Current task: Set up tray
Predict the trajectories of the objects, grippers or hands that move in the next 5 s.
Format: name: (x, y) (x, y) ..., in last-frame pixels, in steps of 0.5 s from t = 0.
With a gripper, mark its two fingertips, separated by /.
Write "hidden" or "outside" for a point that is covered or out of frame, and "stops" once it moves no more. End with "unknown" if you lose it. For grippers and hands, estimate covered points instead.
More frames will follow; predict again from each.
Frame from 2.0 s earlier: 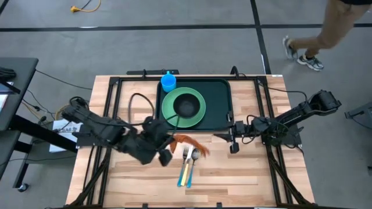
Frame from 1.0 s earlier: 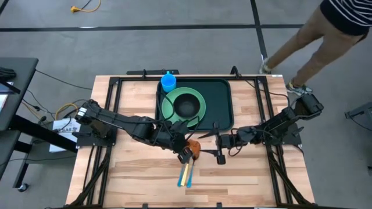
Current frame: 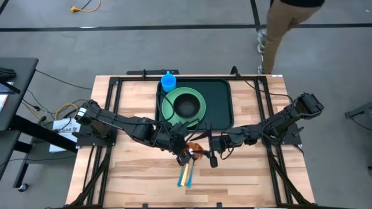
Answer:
orange cloth napkin: (194, 150) (194, 152) (192, 154) (195, 151) (204, 142) (209, 134) (211, 131) (216, 118) (221, 109) (217, 109) (216, 106)
robot's left gripper: (188, 146)/(188, 146) (187, 152)/(187, 152) (189, 150)/(190, 154) (183, 153)/(183, 162) (171, 153)/(170, 162) (156, 141)/(155, 149) stops
robot's right gripper: (191, 151)/(190, 141) (191, 149)/(191, 143) (192, 148)/(192, 148) (195, 146)/(195, 146) (208, 141)/(208, 141) (210, 130)/(210, 130) (212, 118)/(212, 118) (219, 104)/(219, 104) (224, 97)/(224, 97) (218, 97)/(218, 97) (219, 94)/(219, 94)

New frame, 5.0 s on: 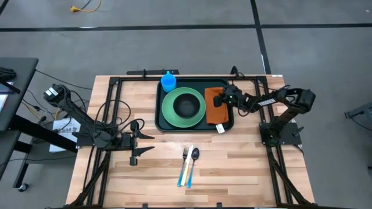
robot's right gripper: (219, 94)/(219, 94) (220, 94)/(220, 94) (218, 95)/(221, 94) (219, 97)/(222, 96) (216, 100)/(221, 97) (218, 101)/(223, 98) (219, 101)/(224, 98) (220, 102)/(224, 99) (218, 102)/(225, 98) (221, 99)/(228, 95) (209, 112)/(214, 105)

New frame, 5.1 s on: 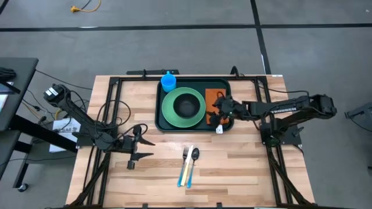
robot's left gripper: (156, 145)/(155, 153) (156, 134)/(156, 141) (162, 128)/(163, 134) (178, 142)/(181, 149) (191, 154)/(195, 158) (184, 154)/(188, 157) (184, 161)/(188, 163) (180, 162)/(183, 165) (181, 160)/(186, 164) (180, 165)/(186, 169) (179, 164)/(185, 167)
robot's right gripper: (207, 112)/(212, 105) (200, 106)/(204, 98) (203, 109)/(207, 100) (225, 110)/(227, 101) (223, 121)/(224, 110) (222, 126)/(223, 115) stops

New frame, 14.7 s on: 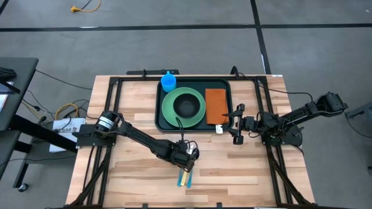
blue-handled fork: (182, 166) (179, 164) (180, 162) (180, 159) (182, 155) (187, 149) (190, 143) (191, 139) (192, 135) stops
robot's left gripper: (179, 159)/(182, 161) (180, 159)/(181, 160) (181, 159)/(182, 159) (182, 158)/(182, 158) (185, 152)/(185, 152) (194, 143)/(194, 143) (195, 128)/(195, 128) (197, 123)/(197, 123) stops
robot's right gripper: (221, 127)/(222, 116) (221, 127)/(222, 116) (221, 127)/(222, 116) (221, 127)/(222, 116) (221, 127)/(222, 116) (221, 127)/(222, 116) (222, 131)/(221, 120) (211, 125)/(213, 114) (204, 127)/(206, 116) (201, 124)/(202, 116) (201, 118)/(202, 111)

